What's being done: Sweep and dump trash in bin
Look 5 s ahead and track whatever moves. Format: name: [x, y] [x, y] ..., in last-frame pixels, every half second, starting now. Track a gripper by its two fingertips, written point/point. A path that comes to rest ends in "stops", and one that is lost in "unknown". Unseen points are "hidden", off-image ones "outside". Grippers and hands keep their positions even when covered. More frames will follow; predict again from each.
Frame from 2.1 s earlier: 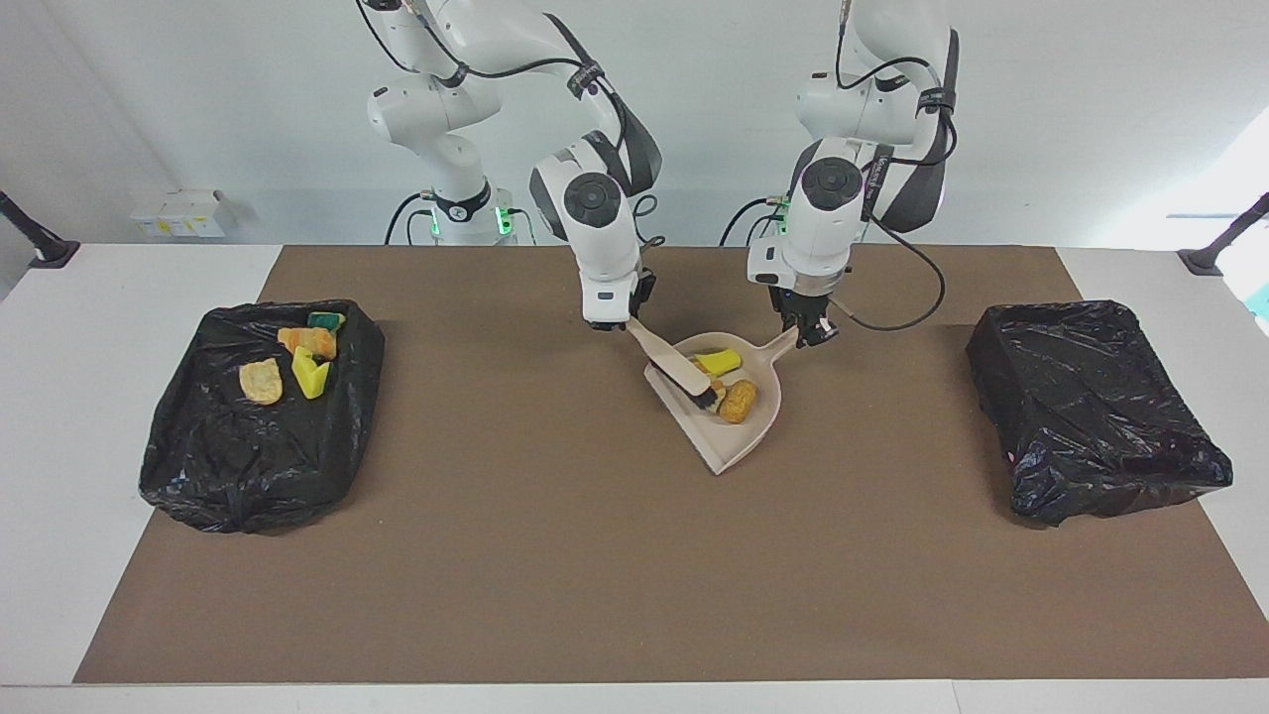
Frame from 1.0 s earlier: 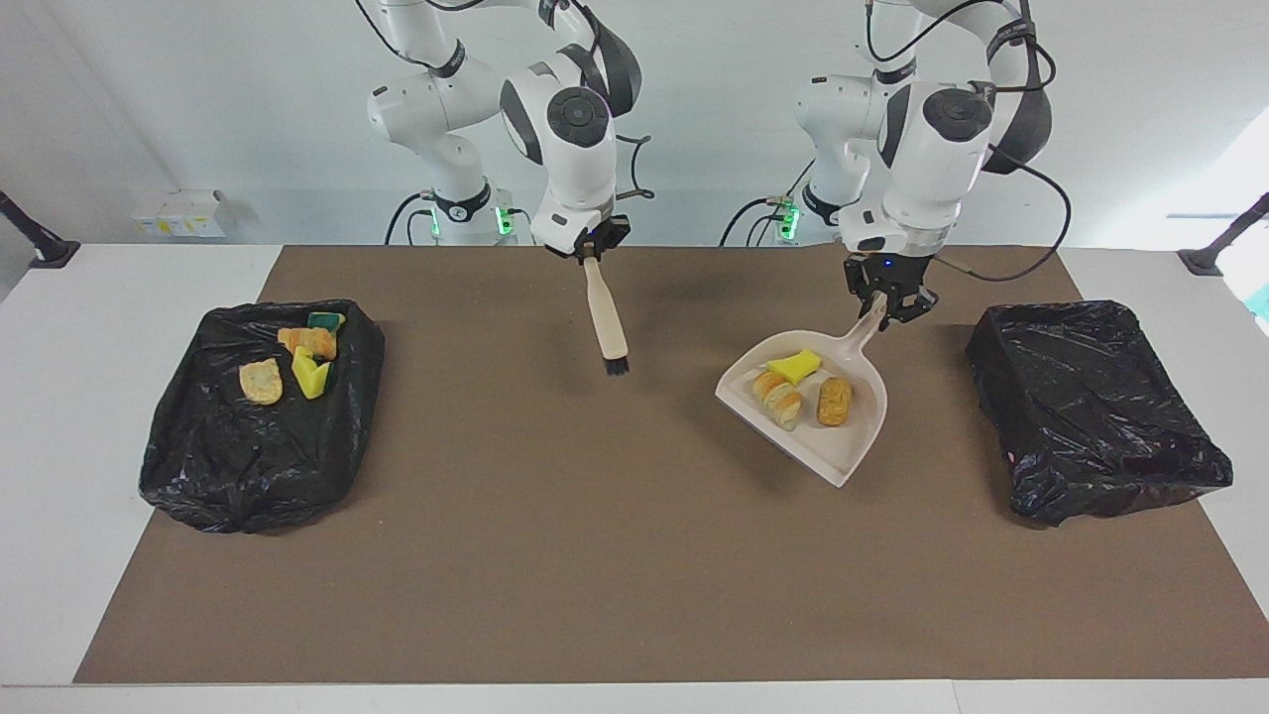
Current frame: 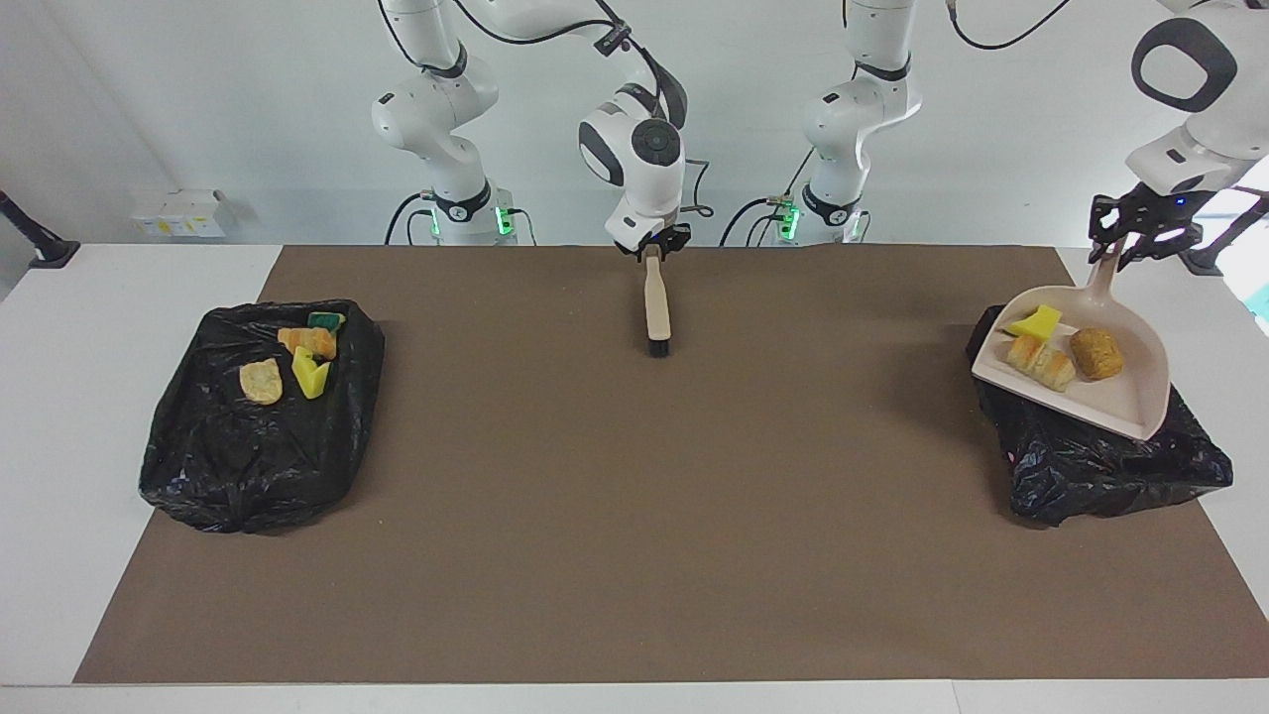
beige dustpan: [1079, 357] [1120, 350] [1140, 347] [1150, 347] [1155, 344] [1157, 333] [1161, 327] [1161, 335] [1152, 336] [1156, 309] [1081, 345]
yellow sponge piece: [1033, 321] [1086, 314] [1113, 315] [1116, 326] [1110, 333] [1103, 328] [1103, 330] [1100, 347] [1083, 367] [1067, 350] hidden
pale striped pastry: [1041, 361] [1080, 353] [1088, 351] [1066, 371] [1055, 385] [1054, 385] [1053, 385] [1053, 385] [1053, 385] [1053, 385] hidden
golden brown bread roll: [1097, 353] [1142, 347] [1137, 366] [1119, 408] [1118, 427] [1109, 425] stops
robot's left gripper: [1102, 258]/[1124, 265] [1190, 248]/[1214, 256] [1209, 245]/[1233, 254] [1227, 250]/[1251, 260] [1243, 248]/[1266, 260] [1246, 242]/[1266, 258] [1267, 223]/outside [1248, 235]/outside [1207, 223]/[1236, 230] [1218, 189]/[1247, 196] [1112, 228]/[1140, 233]
robot's right gripper: [641, 259]/[662, 258] [627, 254]/[676, 252] [562, 262]/[618, 255] [446, 285]/[509, 271] [359, 285]/[428, 277] [301, 286]/[370, 291] [289, 273]/[359, 279] [294, 268]/[364, 273] stops

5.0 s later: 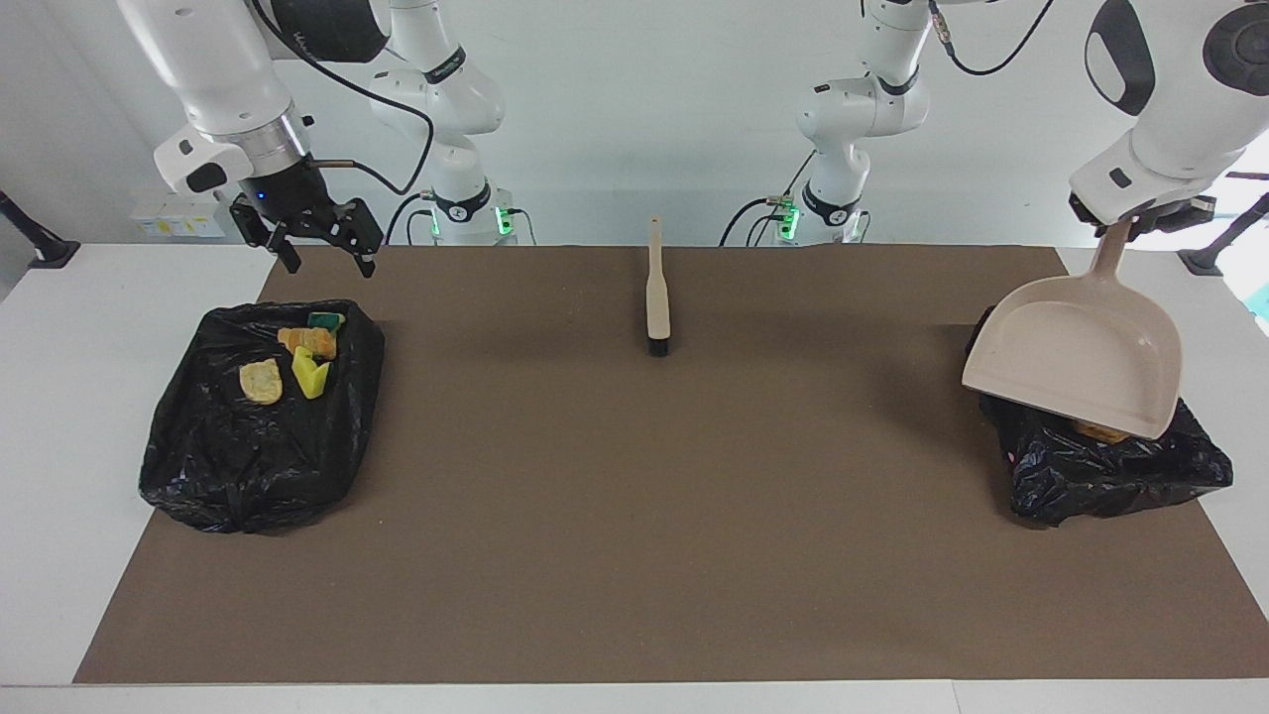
beige dustpan: [1077, 347] [915, 385] [800, 420] [729, 460] [706, 474] [699, 484] stops
robot's left gripper: [1104, 230]/[1132, 234] [930, 272]/[954, 275] [816, 318]/[836, 322] [724, 361]/[744, 363] [693, 380]/[712, 381] [687, 394]/[705, 395] [673, 398]/[696, 397] [723, 390]/[775, 384] [851, 355]/[907, 351] [914, 326]/[974, 322] [938, 323]/[1000, 317]

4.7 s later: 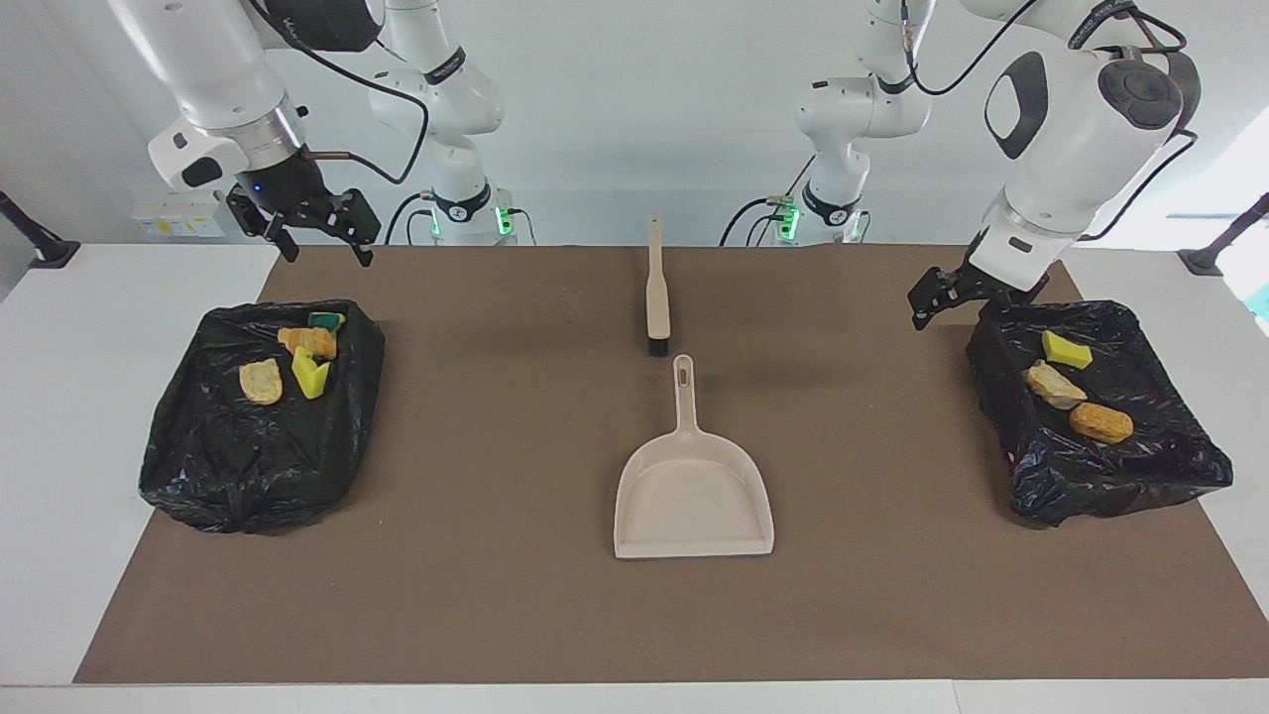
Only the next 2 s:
robot's left gripper: [921, 325]/[983, 320] [965, 304]/[1030, 297] [1000, 241]/[1069, 235] [1002, 236]/[1072, 230] [996, 231]/[1066, 225]

